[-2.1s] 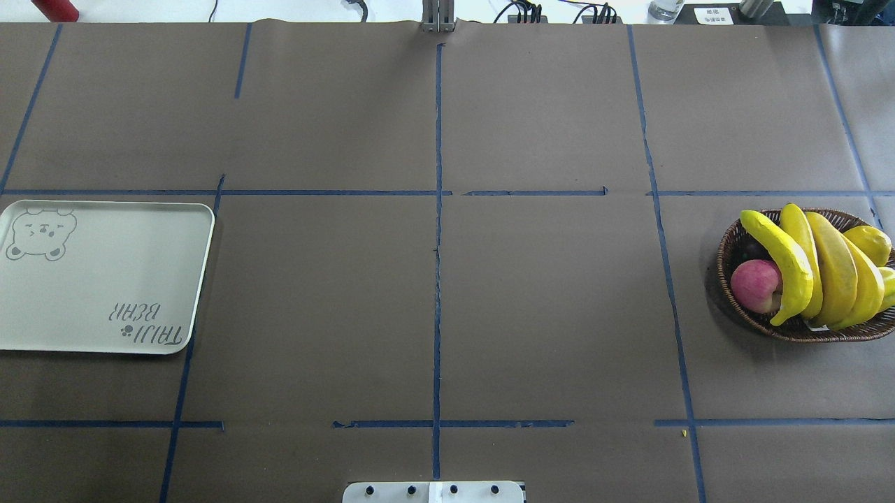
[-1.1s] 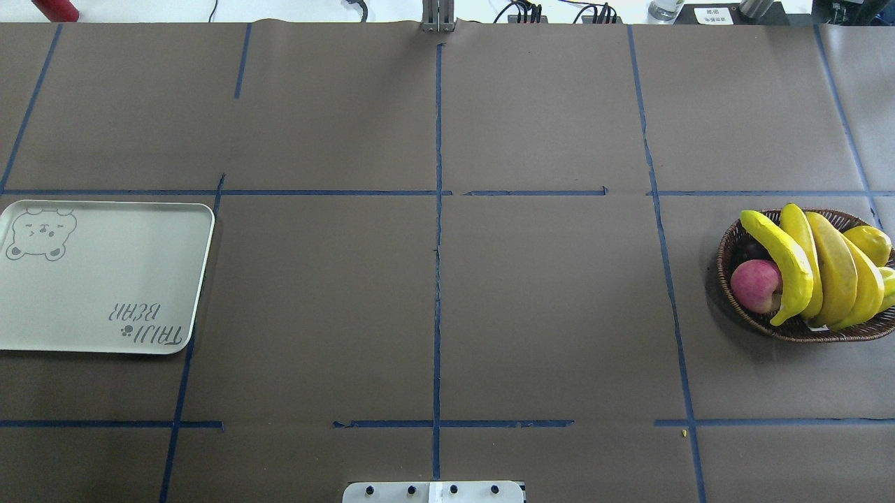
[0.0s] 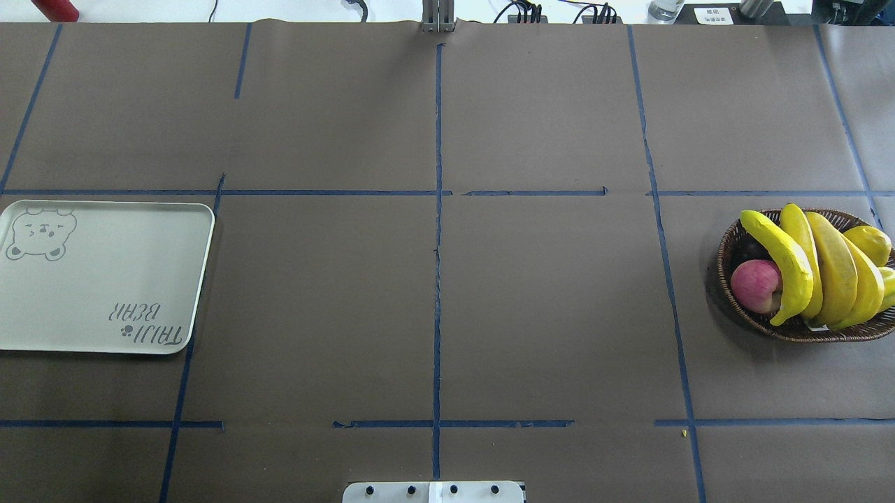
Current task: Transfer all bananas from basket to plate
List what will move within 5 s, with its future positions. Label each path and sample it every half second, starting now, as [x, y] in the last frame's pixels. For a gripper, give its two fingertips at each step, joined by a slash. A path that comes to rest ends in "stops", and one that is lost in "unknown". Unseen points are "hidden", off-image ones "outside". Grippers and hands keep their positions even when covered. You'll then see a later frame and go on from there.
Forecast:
bright yellow banana: [789, 264] [789, 264] [789, 264] [789, 264] [789, 264] [789, 264] [789, 264] [789, 264] [789, 264] [793, 252] [802, 230]
robot's right gripper: outside outside outside outside [884, 206]/outside [824, 231]/[871, 238] [791, 253]/[839, 257] [780, 277]/[828, 279] [778, 285]/[821, 286] [788, 282]/[807, 283] [803, 246]/[820, 247]

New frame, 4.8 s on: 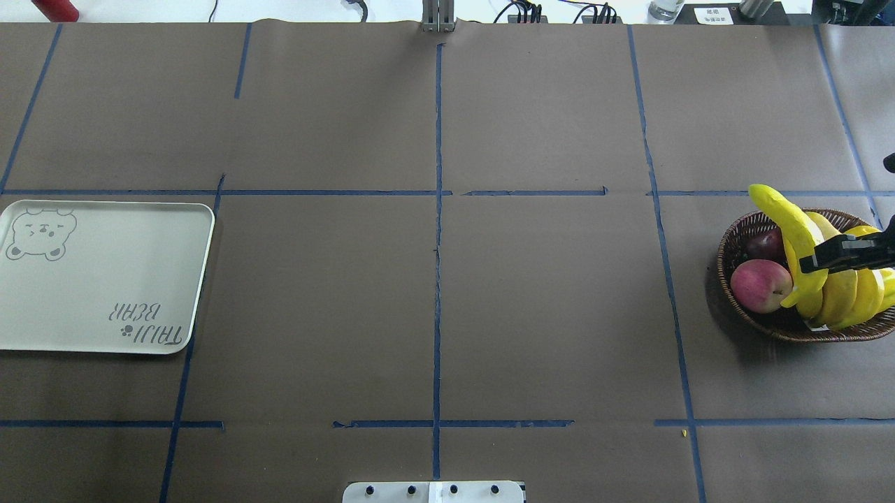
bright yellow banana: [797, 242] [781, 219] [626, 198] [506, 196] [459, 203] [443, 206] [434, 209] [430, 207] [425, 205] [356, 200] [191, 211]
robot's left gripper: outside outside outside/[11, 134] [175, 151]/[221, 120] [284, 159]/[324, 112] [383, 192]/[422, 142] [417, 204]/[457, 155] [433, 196]/[457, 167] [430, 184]/[444, 166] [359, 178]/[375, 163] [210, 183]/[228, 176]
robot's right gripper: [800, 266]/[818, 267] [763, 217]/[779, 219] [607, 200]/[624, 205] [501, 223]/[520, 228] [446, 234]/[467, 239] [430, 237]/[451, 242] [426, 239]/[447, 244] [425, 239]/[447, 245] [417, 234]/[463, 248] [422, 231]/[479, 250] [436, 235]/[492, 253]

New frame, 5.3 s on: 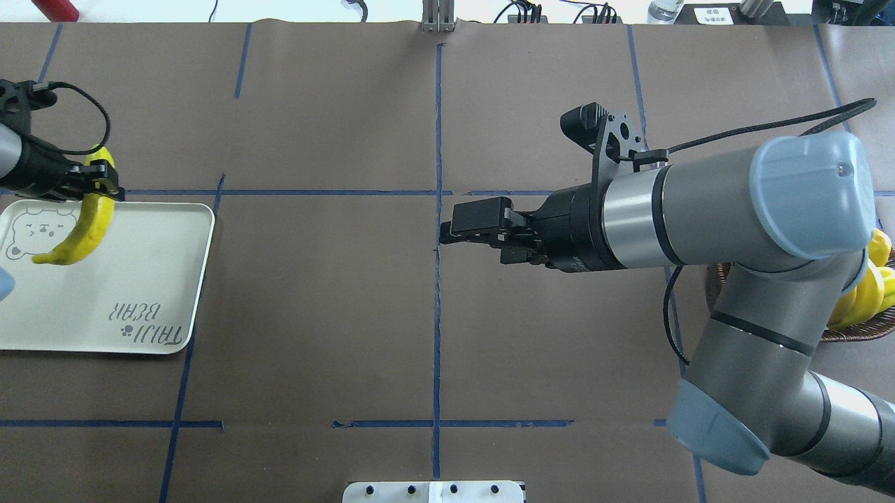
bright yellow banana: [88, 218] [28, 249] [18, 252] [18, 253] [25, 256] stops
robot's left gripper: [108, 199]/[126, 196] [41, 235]/[61, 232] [29, 238]/[49, 235] [29, 238]/[48, 235] [7, 238]/[57, 231] outside/[48, 195] [19, 176]/[78, 161] [64, 185]/[122, 168] [122, 202]/[179, 184] [149, 215]/[206, 197] [154, 218]/[211, 199]
robot's right gripper: [442, 236]/[498, 254] [447, 236]/[502, 255] [449, 234]/[504, 254] [452, 233]/[507, 253] [456, 230]/[511, 249] [535, 206]/[585, 228] [650, 215]/[700, 228] [756, 236]/[809, 234] [803, 263]/[857, 256] [815, 272]/[869, 266] [822, 274]/[865, 270]

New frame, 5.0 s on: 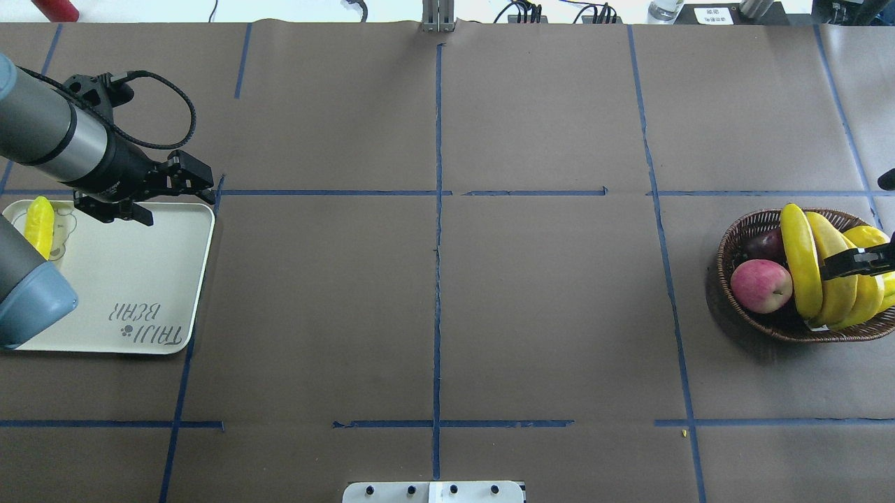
darker yellow banana: [835, 270] [835, 270] [835, 270] [835, 270] [837, 269] [840, 266] [850, 251] [849, 219] [766, 186] [548, 202] [457, 235]
robot's left gripper: [154, 218]/[211, 199] [154, 218]/[211, 199] [154, 219]/[211, 200] [153, 219]/[210, 200] [153, 219]/[211, 200] [153, 220]/[210, 201] [151, 220]/[208, 201] [151, 221]/[209, 202] [174, 218]/[230, 198] [263, 208]/[311, 177] [338, 211]/[378, 169]
robot's right gripper: [823, 274]/[864, 270] [825, 277]/[862, 272] [826, 277]/[862, 273] [825, 278]/[861, 273] [826, 279]/[861, 275] [831, 279]/[854, 276] [844, 261]/[868, 259] [869, 220]/[893, 219] [761, 191]/[780, 191] [542, 208]/[564, 212] [444, 247]/[467, 251]

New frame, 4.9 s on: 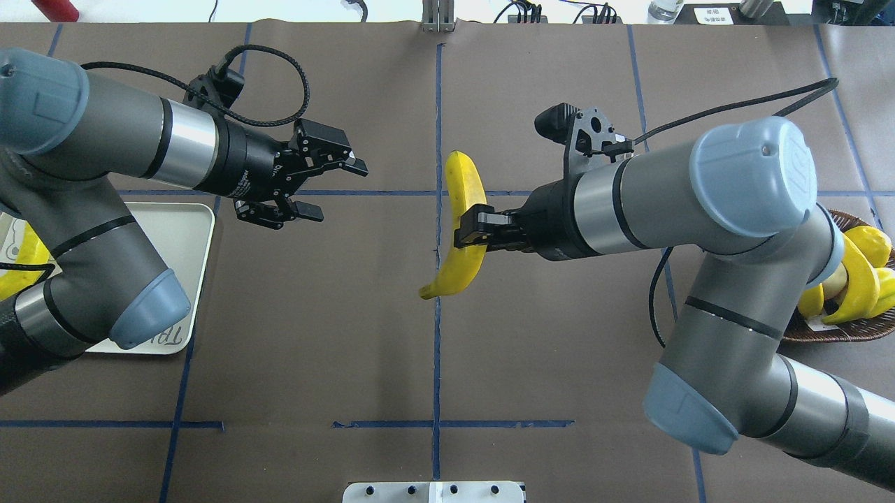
darker yellow banana: [463, 231] [437, 249] [431, 257] [431, 265] [431, 267] [413, 244] [291, 244] [126, 257] [94, 263] [63, 268] [49, 271]
robot's left gripper: [324, 212]/[365, 171] [379, 208]/[420, 166] [404, 223]/[446, 183] [419, 231]/[455, 198] [432, 222]/[448, 208] [418, 206]/[433, 192] [313, 191]/[330, 182] [145, 218]/[163, 213] [88, 236]/[107, 232] [64, 239]/[84, 236] [54, 245]/[74, 242]
robot's right gripper: [455, 240]/[479, 244] [427, 261]/[451, 264] [424, 267]/[448, 269] [422, 267]/[447, 269] [420, 266]/[451, 269] [412, 261]/[470, 267] [422, 256]/[480, 263] [454, 247]/[511, 255] [561, 212]/[614, 221] [649, 210]/[701, 207] [674, 210]/[726, 204]

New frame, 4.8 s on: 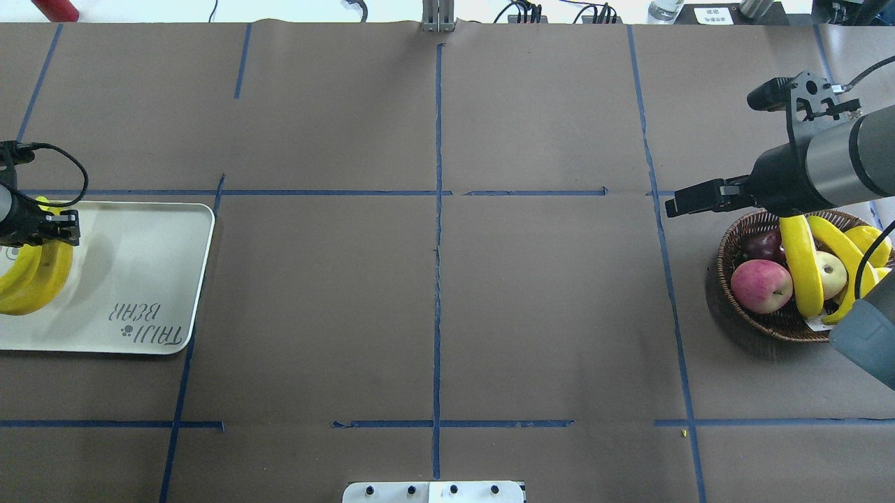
robot's left gripper: [55, 243]/[75, 240] [51, 244]/[83, 239] [42, 230]/[99, 221] [49, 205]/[113, 192] [73, 194]/[136, 177] stops
robot's right gripper: [668, 210]/[720, 205] [688, 209]/[740, 203] [760, 210]/[811, 199] [818, 235]/[871, 221] [858, 268]/outside [869, 281]/outside [869, 276]/outside [860, 273]/outside [843, 277]/[881, 294] [838, 279]/[875, 296] [840, 281]/[871, 297]

